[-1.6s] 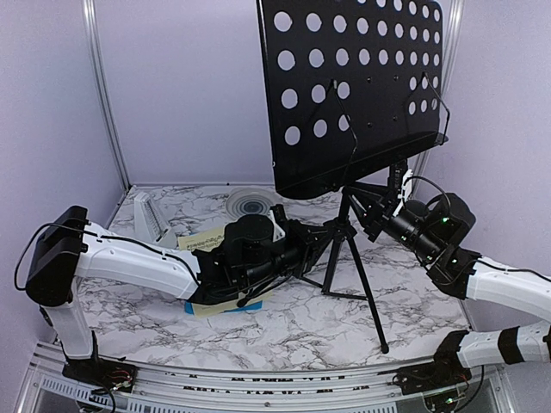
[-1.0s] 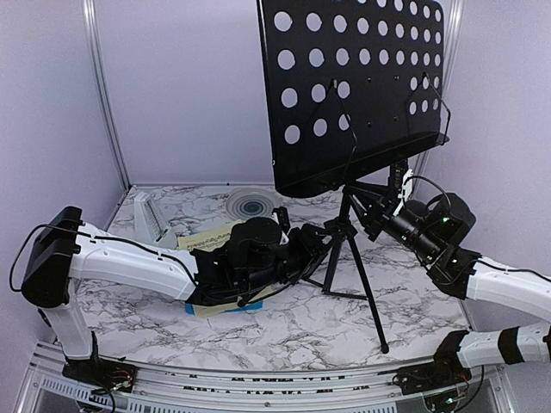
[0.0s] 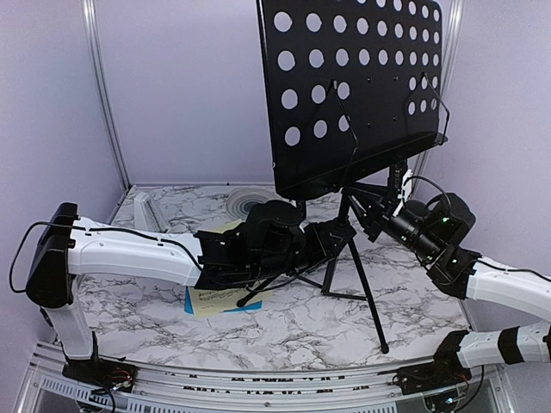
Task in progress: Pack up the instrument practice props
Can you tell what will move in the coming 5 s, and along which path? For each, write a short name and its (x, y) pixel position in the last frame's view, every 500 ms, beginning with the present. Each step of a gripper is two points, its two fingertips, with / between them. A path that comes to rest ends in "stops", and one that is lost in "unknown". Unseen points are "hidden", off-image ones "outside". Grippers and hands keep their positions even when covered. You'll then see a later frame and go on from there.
black perforated music stand: (347, 146) (347, 146) (347, 146) (347, 147) (345, 146) (340, 140) (339, 139) (345, 142) (354, 148) stops
robot's left gripper: (332, 247)/(346, 238) (338, 243)/(345, 238) (341, 245)/(344, 239) (335, 240)/(335, 221) (319, 244)/(324, 224) (295, 232)/(310, 222) (270, 203)/(289, 201) (261, 190)/(279, 194) (264, 189)/(283, 196) (268, 189)/(287, 198) (276, 193)/(294, 203)
robot's right gripper: (344, 189)/(347, 186) (344, 189)/(347, 186) (344, 189)/(347, 186) (343, 190)/(347, 186) (342, 189)/(345, 185) (339, 185)/(343, 181) (340, 182)/(343, 179) (349, 191)/(353, 187) (348, 193)/(359, 184) (346, 195)/(358, 184) (353, 197)/(367, 184)

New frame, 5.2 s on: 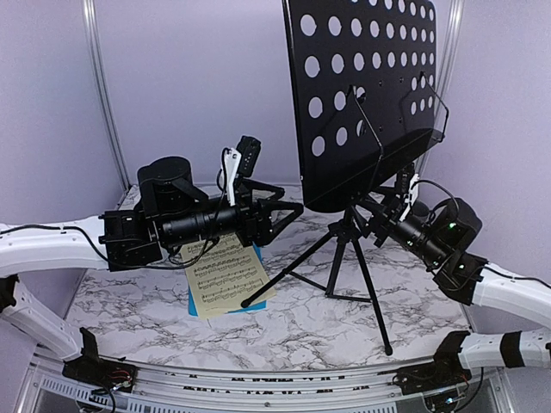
robot's left gripper: (284, 193)/(303, 210) (313, 171)/(334, 206) (326, 155)/(349, 195) (339, 144)/(363, 184) (338, 150)/(352, 186) (336, 144)/(349, 180) (341, 149)/(351, 177) (344, 144)/(353, 166) (350, 149)/(355, 163) (351, 150)/(356, 162) (353, 147)/(362, 158)
robot's right gripper: (346, 197)/(357, 186) (346, 190)/(352, 185) (345, 190)/(353, 182) (342, 186)/(345, 182) (342, 185)/(345, 181) stops

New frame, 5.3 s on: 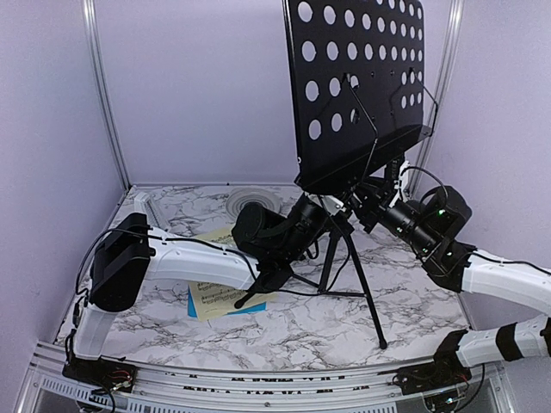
robot's left gripper: (348, 146)/(360, 154) (332, 149)/(371, 175) (318, 140)/(345, 173) (332, 150)/(343, 188) (338, 131)/(349, 167) (347, 141)/(353, 167) (350, 141)/(353, 154) (351, 139)/(359, 150) (342, 138)/(366, 153) (330, 143)/(355, 177) (339, 144)/(348, 174)

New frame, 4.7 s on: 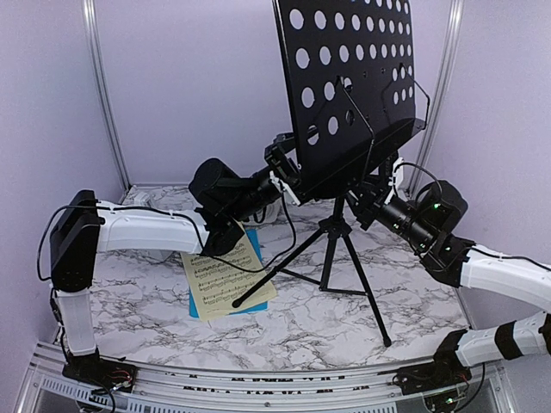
robot's left gripper: (322, 131)/(343, 165) (341, 142)/(349, 171) (344, 141)/(347, 152) (348, 147)/(349, 149) (344, 146)/(358, 168) (320, 173)/(334, 198) (304, 170)/(327, 197) (311, 173)/(333, 203) (330, 137)/(355, 173) (347, 155)/(361, 181) (350, 170)/(361, 196)

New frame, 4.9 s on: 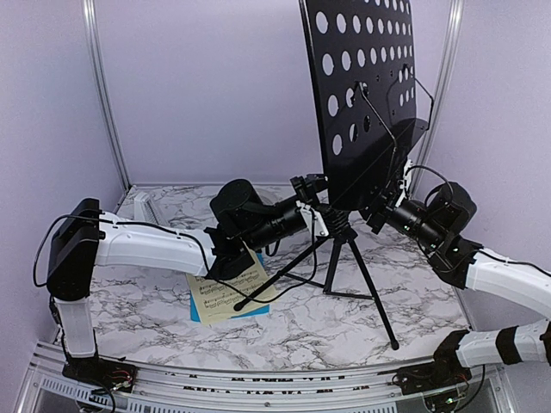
robot's left gripper: (352, 173)/(361, 196) (342, 146)/(356, 174) (351, 146)/(359, 165) (354, 150)/(360, 161) (355, 148)/(366, 156) (340, 150)/(369, 182) (340, 140)/(350, 176) (349, 141)/(352, 181) (356, 137)/(357, 166) (358, 142)/(362, 155) (357, 143)/(362, 155)

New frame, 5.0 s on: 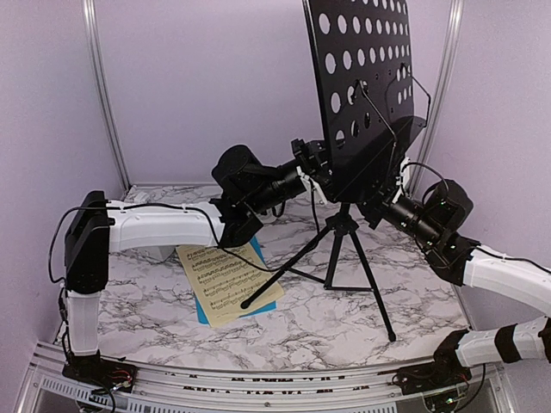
black perforated music stand: (355, 139) (354, 140) (353, 141) (352, 142) (352, 141) (351, 140) (352, 138) (352, 137) (356, 139) (359, 113) (362, 100)
yellow sheet music page: (228, 274) (228, 274) (227, 274) (226, 274) (226, 274) (228, 278) (230, 284) (232, 289) (231, 287) stops
blue paper sheet: (229, 276) (228, 276) (228, 276) (227, 276) (227, 276) (229, 280) (231, 285) (233, 291) (232, 289) stops
robot's left gripper: (357, 143)/(362, 155) (348, 143)/(350, 169) (322, 151)/(332, 202) (284, 179)/(304, 219) (278, 230)/(298, 257) (297, 252)/(306, 265) (306, 252)/(308, 255) (321, 229)/(332, 244) (324, 250)/(326, 253) (325, 228)/(328, 231) (336, 206)/(340, 209)
robot's right gripper: (343, 180)/(346, 176) (338, 184)/(341, 180) (340, 184)/(343, 180) (340, 184)/(343, 180) (339, 183)/(342, 179) (339, 183)/(343, 179) (339, 178)/(342, 174) (343, 182)/(347, 178) (346, 183)/(350, 179) (346, 159)/(350, 156) (348, 159)/(352, 156)

